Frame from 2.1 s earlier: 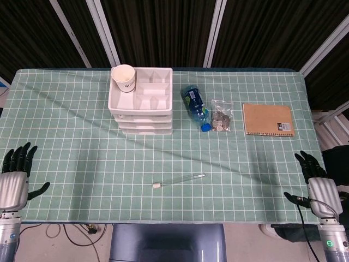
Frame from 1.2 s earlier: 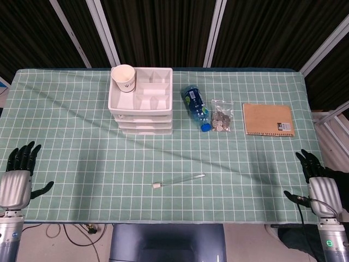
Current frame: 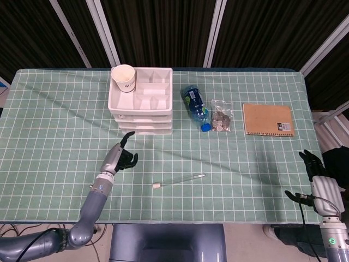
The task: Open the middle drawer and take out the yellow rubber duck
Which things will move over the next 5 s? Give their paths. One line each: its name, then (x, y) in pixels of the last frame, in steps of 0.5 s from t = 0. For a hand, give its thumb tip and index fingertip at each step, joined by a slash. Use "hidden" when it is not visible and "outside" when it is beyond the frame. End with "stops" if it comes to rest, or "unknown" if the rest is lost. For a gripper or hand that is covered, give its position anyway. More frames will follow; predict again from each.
clear plastic drawer: (144, 108) (144, 108) (144, 108) (145, 108) (146, 109) (148, 112) (148, 114) stops
left robot hand: (136, 154)/(134, 132) (149, 150)/(146, 129) (154, 146)/(150, 127) (158, 144)/(154, 127) (159, 144)/(157, 128) (159, 145)/(158, 130) (158, 149)/(159, 135) (157, 152)/(161, 141) (156, 149)/(161, 137) (150, 140)/(155, 129) (142, 138)/(146, 127)

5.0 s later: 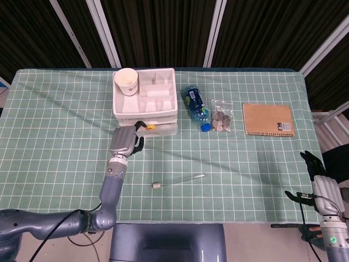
white plastic drawer cabinet: (146, 101) (146, 101) (146, 101) (149, 102) (151, 104) (153, 108) (155, 110) stops
clear plastic drawer: (148, 115) (148, 116) (149, 124) (152, 130) (153, 135) (153, 140) (154, 143) stops
white paper cup: (127, 81) (127, 81) (127, 81) (130, 83) (132, 84) (135, 87) (137, 90) stops
yellow rubber duck: (150, 126) (150, 128) (150, 137) (153, 144) (154, 149) (153, 154) (155, 157) stops
small brass bell with ring: hidden hidden (130, 130) (133, 136) (134, 141) (134, 145) (136, 148) (136, 148) hidden hidden hidden
yellow candy packet: hidden hidden (164, 123) (166, 129) (168, 134) (168, 140) (170, 143) stops
left robot hand: (142, 138)/(146, 127) (140, 141)/(143, 133) (140, 146)/(143, 141) (142, 153)/(146, 149) (143, 158)/(146, 154) (141, 164)/(145, 160) (146, 172)/(148, 162) (150, 173)/(154, 151) (149, 161)/(160, 143) (146, 159)/(163, 141) (149, 160)/(165, 144)

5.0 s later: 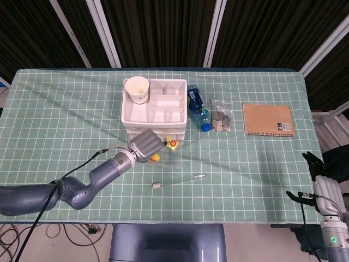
yellow rubber duck: (155, 157) (156, 158) (157, 158) (160, 156) (157, 154) (126, 163) (105, 170) (112, 175) (117, 177) stops
left robot hand: (149, 160)/(165, 144) (153, 160)/(167, 147) (154, 161)/(163, 152) (156, 159)/(165, 150) (153, 157)/(165, 144) (122, 167)/(131, 153) (102, 173)/(109, 159) (108, 177)/(116, 164) (113, 180)/(121, 166) (114, 183)/(122, 166) (107, 180)/(116, 154)

